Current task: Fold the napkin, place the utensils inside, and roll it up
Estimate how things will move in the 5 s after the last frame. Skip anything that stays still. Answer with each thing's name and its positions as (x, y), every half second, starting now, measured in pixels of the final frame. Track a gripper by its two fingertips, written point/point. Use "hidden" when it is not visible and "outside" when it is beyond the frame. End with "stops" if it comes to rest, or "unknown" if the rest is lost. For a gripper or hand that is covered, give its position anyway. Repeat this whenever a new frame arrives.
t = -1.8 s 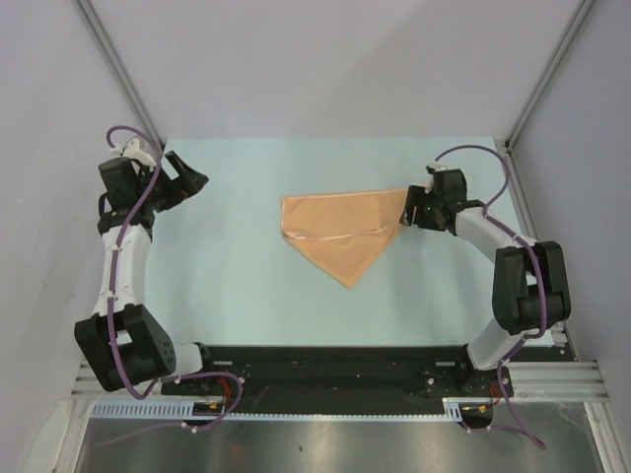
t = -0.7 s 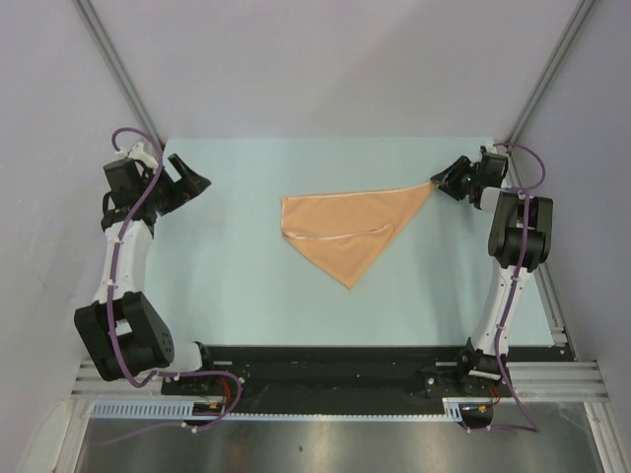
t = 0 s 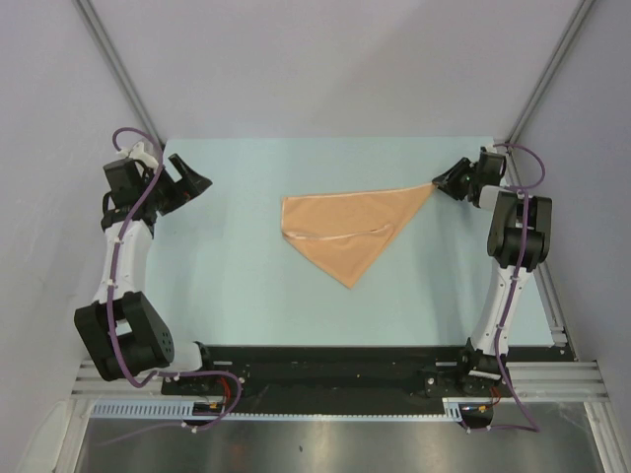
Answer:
orange cloth napkin: (347, 227) (347, 227) (345, 227) (341, 229) (336, 233) stops
robot's right gripper: (434, 181)/(439, 186) (434, 186)/(434, 186) (420, 172)/(420, 172) (376, 185)/(376, 185) (353, 242)/(353, 242) (343, 263)/(343, 263) (343, 272)/(343, 272) (341, 265)/(355, 263) (364, 213)/(375, 213) (375, 207)/(382, 208) (362, 218)/(367, 219)

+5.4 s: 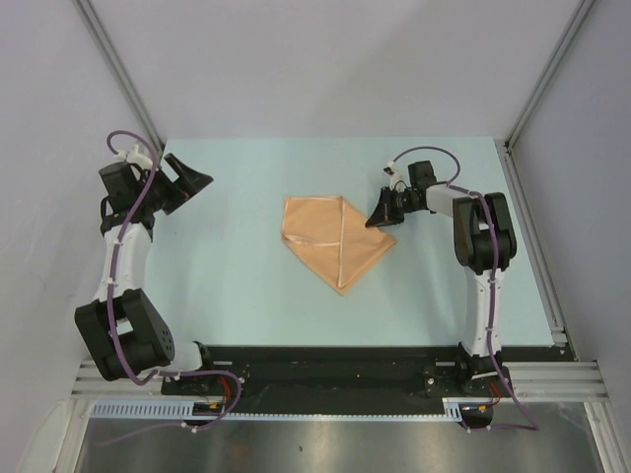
orange cloth napkin: (334, 238) (327, 269) stops
robot's left gripper: (191, 194)/(210, 178) (227, 199)/(248, 188) (269, 286)/(290, 280) (274, 309)/(292, 301) (279, 313)/(292, 307) (284, 318)/(291, 314) (288, 320)/(288, 320) (294, 314)/(294, 314) (291, 313)/(291, 313) stops
robot's right gripper: (367, 226)/(367, 226) (363, 273)/(363, 273) (364, 282)/(378, 287) (370, 284)/(384, 289) (371, 285)/(385, 290) (371, 284)/(385, 288) (358, 288)/(373, 286) (307, 321)/(323, 305) (287, 328)/(301, 311) (293, 320)/(307, 306) (311, 313)/(317, 308)

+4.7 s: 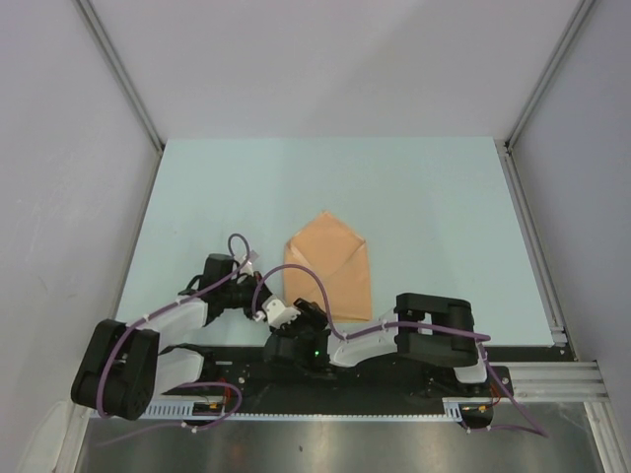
robot's left gripper: (288, 310)/(288, 310) (287, 311)/(287, 311) (271, 302)/(284, 294) (257, 288)/(273, 283) (271, 291)/(289, 292) (274, 291)/(293, 294) (279, 288)/(292, 291) (284, 286)/(292, 288) (286, 289)/(292, 290) (287, 288)/(287, 288) (284, 289)/(284, 289)
robot's right gripper: (300, 316)/(314, 302) (312, 314)/(314, 311) (308, 312)/(308, 312) (304, 306)/(304, 306) (305, 307)/(305, 307) (306, 306)/(306, 306) (306, 306)/(306, 306) (308, 305)/(308, 305) (308, 305)/(308, 305) (307, 302)/(309, 301) (322, 299)/(332, 292)

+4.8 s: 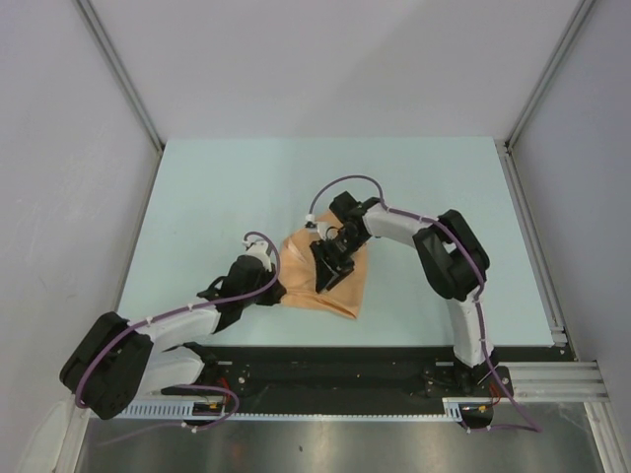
robot's right gripper: (317, 292)/(326, 289) (327, 318)/(337, 303) (328, 311)/(333, 302) (330, 310)/(330, 310) (324, 323)/(324, 323) (325, 320)/(330, 317) (333, 315)/(345, 301) (337, 320)/(345, 310) (345, 314)/(346, 314) (346, 315)/(352, 310) (349, 318)/(363, 309)

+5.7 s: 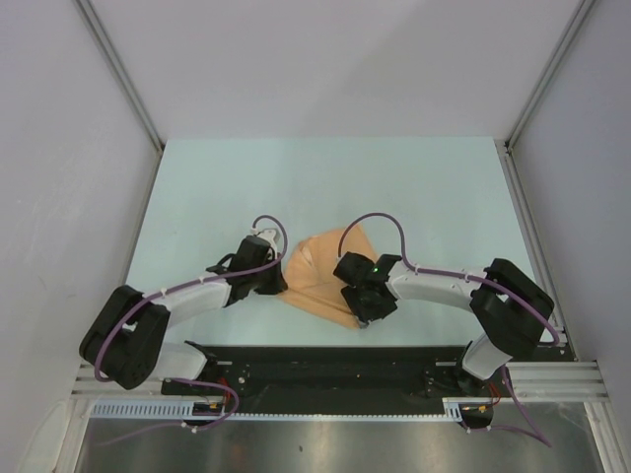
robot's left gripper: (285, 285)/(285, 285) (286, 284)/(286, 284) (287, 283)/(287, 283) (288, 283)/(288, 283) (286, 282)/(289, 282) (266, 272)/(284, 270) (279, 281)/(291, 278) (283, 281)/(289, 280) stops
robot's right gripper: (364, 325)/(380, 316) (351, 309)/(368, 298) (312, 304)/(326, 289) (310, 300)/(318, 291) (317, 295)/(319, 293) (316, 294)/(318, 293) (314, 294)/(316, 293) (315, 294)/(317, 292) (311, 295)/(325, 281) (297, 309)/(309, 289) (302, 299)/(308, 290)

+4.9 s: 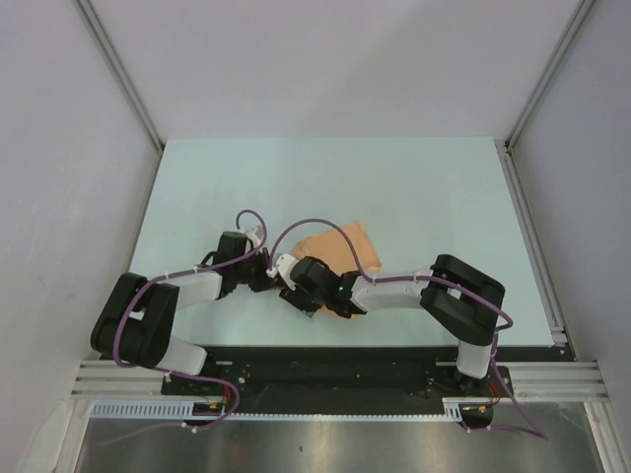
orange cloth napkin: (333, 270) (331, 276) (330, 282) (330, 285) (330, 285) (331, 283) stops
robot's left gripper: (287, 283)/(287, 283) (278, 277)/(293, 272) (269, 279)/(285, 276) (280, 285)/(291, 284) (285, 289)/(289, 289) (289, 287)/(289, 287) (291, 286)/(291, 286) stops
robot's right gripper: (300, 302)/(309, 287) (304, 298)/(306, 295) (304, 308)/(306, 307) (306, 307)/(307, 307) (307, 307)/(307, 307) (305, 301)/(314, 300) (322, 308)/(335, 295) (338, 321)/(353, 304) (345, 324)/(351, 317) (349, 321)/(354, 317) (337, 304)/(354, 293)

